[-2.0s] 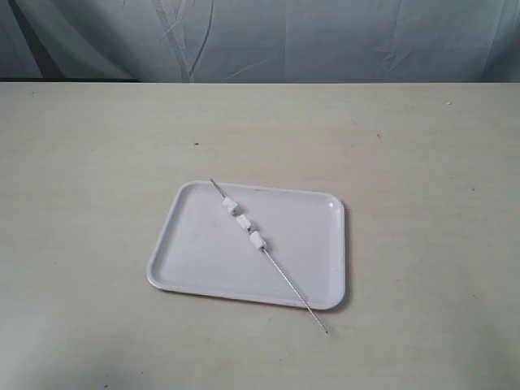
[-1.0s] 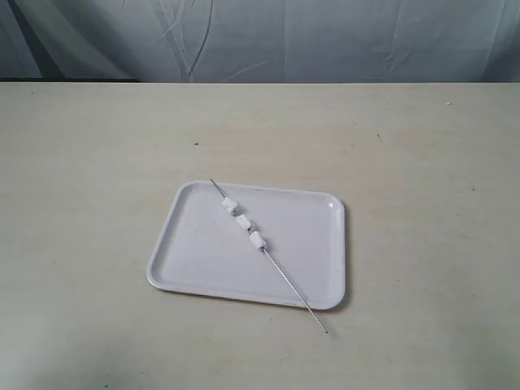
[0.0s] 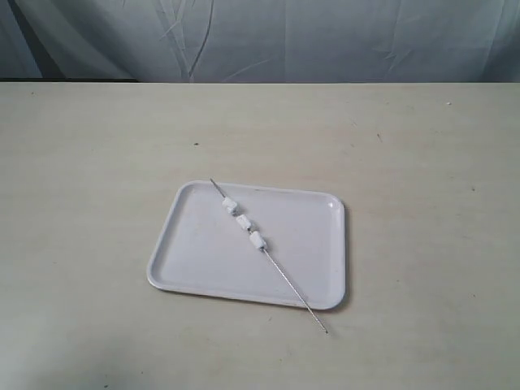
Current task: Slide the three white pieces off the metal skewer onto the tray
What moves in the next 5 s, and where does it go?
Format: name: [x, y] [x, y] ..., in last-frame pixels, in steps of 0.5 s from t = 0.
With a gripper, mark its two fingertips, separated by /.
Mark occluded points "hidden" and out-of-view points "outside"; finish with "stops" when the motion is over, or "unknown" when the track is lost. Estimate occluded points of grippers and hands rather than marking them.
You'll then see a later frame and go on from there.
metal skewer: [269, 256] [269, 256] [269, 256] [269, 256] [269, 256] [269, 256] [269, 256] [269, 256] [269, 256] [270, 255] [263, 231]
white piece: [230, 206] [230, 206] [230, 206] [230, 206] [230, 206] [230, 206] [230, 206] [230, 206] [230, 206] [227, 207] [215, 179]
white piece: [244, 222] [244, 222] [244, 222] [244, 222] [244, 222] [244, 222] [244, 222] [244, 222] [244, 222] [242, 222] [228, 193]
white piece: [258, 240] [258, 240] [258, 240] [258, 240] [258, 240] [258, 240] [258, 240] [258, 240] [258, 240] [258, 240] [249, 216]
robot's left gripper: outside outside outside outside outside [41, 230]/[41, 230] [61, 243]/[76, 242] [59, 244]/[81, 242] [59, 245]/[81, 243] [60, 245]/[82, 243] [93, 247]/[110, 235]
robot's right gripper: outside outside outside outside [468, 148]/[468, 148] [318, 204]/[342, 205] [262, 275]/[285, 260] [279, 282]/[303, 266] [274, 285]/[299, 270] [286, 287]/[289, 286] [282, 272]/[283, 271]

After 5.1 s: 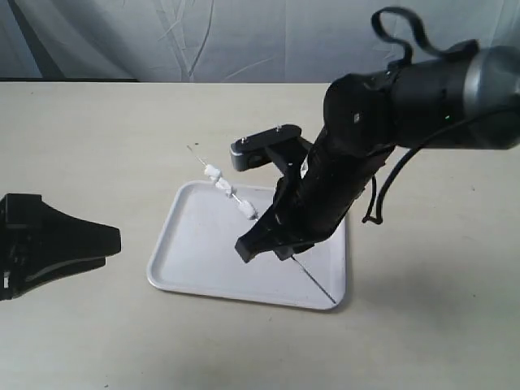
metal skewer: [262, 225] [271, 234] [267, 246] [268, 253] [272, 256] [251, 272] [250, 291] [248, 299] [241, 306] [242, 310] [245, 327]
white piece: [212, 172] [223, 175] [225, 182] [234, 185] [249, 181] [241, 184] [241, 209] [239, 219] [234, 224] [235, 224] [238, 220]
white piece: [224, 186] [235, 189] [235, 197] [241, 201] [254, 198] [244, 206] [243, 231] [241, 241] [235, 247] [236, 252] [240, 268]
white piece: [247, 210] [257, 213] [253, 222] [256, 226] [264, 227] [248, 241] [247, 267] [246, 277] [239, 285] [240, 291] [245, 306]
robot's left gripper: [104, 253]/[119, 238] [115, 273]/[128, 260] [133, 267]/[144, 253] [166, 256]/[174, 240] [214, 225]/[226, 212] [224, 234]/[240, 214] [225, 230]/[242, 209] [237, 235]/[252, 216] [239, 233]/[251, 219] [240, 231]/[248, 222] [238, 232]/[246, 224]
robot's right gripper: [278, 256]/[280, 255] [278, 261]/[279, 261] [266, 265]/[268, 265] [278, 292]/[279, 292] [278, 292]/[279, 292] [245, 306]/[247, 306] [252, 348]/[254, 348] [246, 344]/[248, 344] [237, 358]/[238, 358] [237, 362]/[239, 362] [242, 382]/[244, 382]

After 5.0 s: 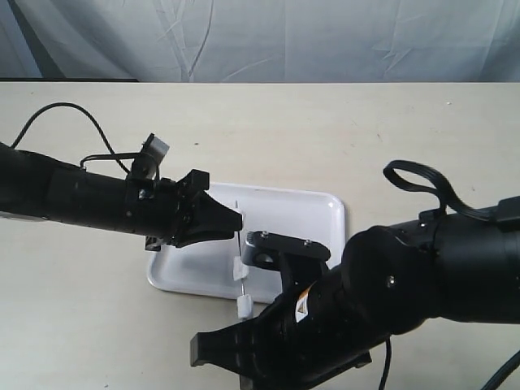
metal skewer: [245, 327] [236, 340] [214, 356] [274, 301] [258, 265] [242, 267] [233, 277] [230, 296] [231, 316] [261, 318] [286, 297]
white piece: [238, 220] [233, 224] [234, 252] [234, 252] hidden hidden hidden hidden [234, 252] stops
white piece: [240, 268] [230, 284] [204, 311] [268, 246] [257, 209] [238, 211] [229, 218] [227, 224] [225, 233] [231, 236] hidden
white piece: [245, 306] [235, 324] [213, 358] [273, 285] [256, 241] [240, 240] [231, 243] hidden [228, 290] [254, 290] [275, 267]
robot's left gripper: [238, 232]/[246, 224] [232, 232]/[240, 225] [233, 214]/[241, 208] [245, 210]/[253, 195] [239, 234]/[247, 220] [239, 233]/[247, 218] [236, 233]/[244, 221] [234, 232]/[239, 225] [236, 238]/[239, 235] [243, 225]/[247, 220] [218, 214]/[231, 202]
robot's right gripper: [242, 382]/[244, 382] outside outside [276, 342]/[278, 342] [257, 299]/[259, 299] [239, 304]/[240, 304] [228, 311]/[229, 311] [228, 330]/[230, 330] [219, 377]/[221, 376] [276, 383]/[278, 383] outside

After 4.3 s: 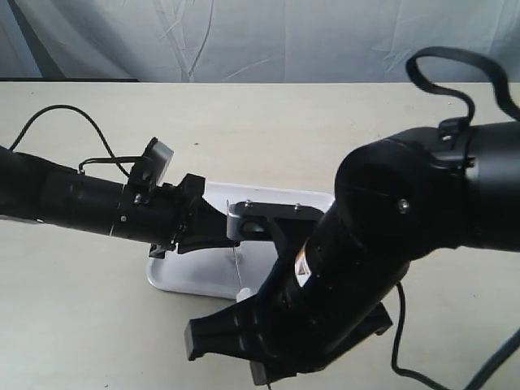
metal skewer: [251, 327] [276, 306] [300, 285] [275, 264] [247, 243] [242, 234] [244, 259] [250, 300] [257, 341] [287, 323] [324, 276]
white piece: [245, 299] [266, 276] [287, 254] [266, 238] [244, 224] hidden hidden hidden hidden hidden [277, 228]
robot's left gripper: [240, 237]/[243, 233] [222, 213]/[233, 202] [230, 213]/[242, 198] [243, 214]/[252, 199] [242, 219]/[252, 204] [239, 223]/[250, 208] [247, 229]/[255, 220] [249, 226]/[255, 219] [241, 219]/[248, 213] [235, 223]/[248, 212] [232, 233]/[246, 223]
robot's right gripper: [254, 388]/[256, 388] outside [368, 381]/[370, 381] [276, 308]/[278, 307] [248, 279]/[250, 278] [243, 281]/[245, 281] [244, 284]/[246, 284] [248, 292]/[250, 292] outside [369, 381]/[371, 380] [339, 320]/[341, 319]

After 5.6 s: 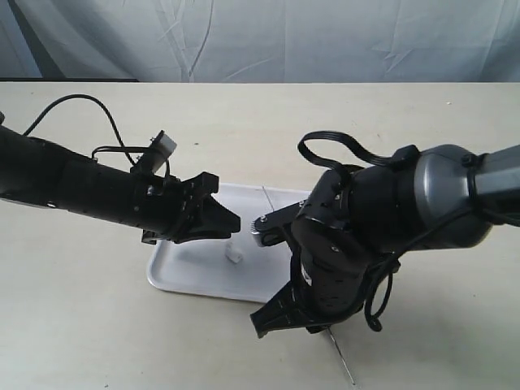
robot's left gripper: [236, 232]/[244, 225] [194, 189]/[194, 189] [49, 111]/[49, 111] outside outside outside outside outside outside outside outside
robot's right gripper: [313, 324]/[329, 316] [352, 220]/[370, 210] [446, 61]/[471, 51] outside outside outside outside outside outside outside outside

